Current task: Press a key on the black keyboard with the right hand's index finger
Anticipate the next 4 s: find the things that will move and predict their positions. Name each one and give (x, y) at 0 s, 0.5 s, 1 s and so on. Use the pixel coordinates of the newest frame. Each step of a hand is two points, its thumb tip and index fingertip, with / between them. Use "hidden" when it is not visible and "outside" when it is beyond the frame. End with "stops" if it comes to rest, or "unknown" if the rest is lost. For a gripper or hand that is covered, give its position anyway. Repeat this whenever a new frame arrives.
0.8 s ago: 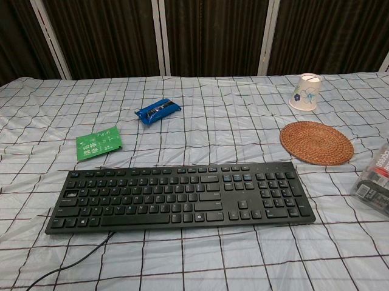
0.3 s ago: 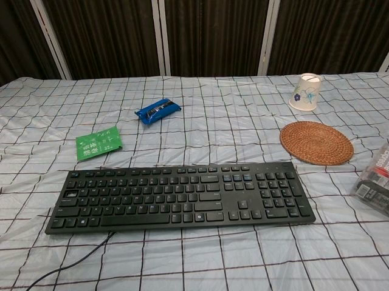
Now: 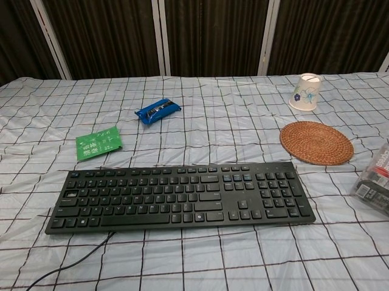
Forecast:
five-fingered robot hand: outside (388, 189)/(321, 115) (345, 230)/(283, 159) (313, 249)/(260, 187) (299, 263)/(254, 210) (287, 264)/(247, 215) (278, 265)/(242, 217) (276, 258)/(242, 215) (316, 192)/(276, 134)

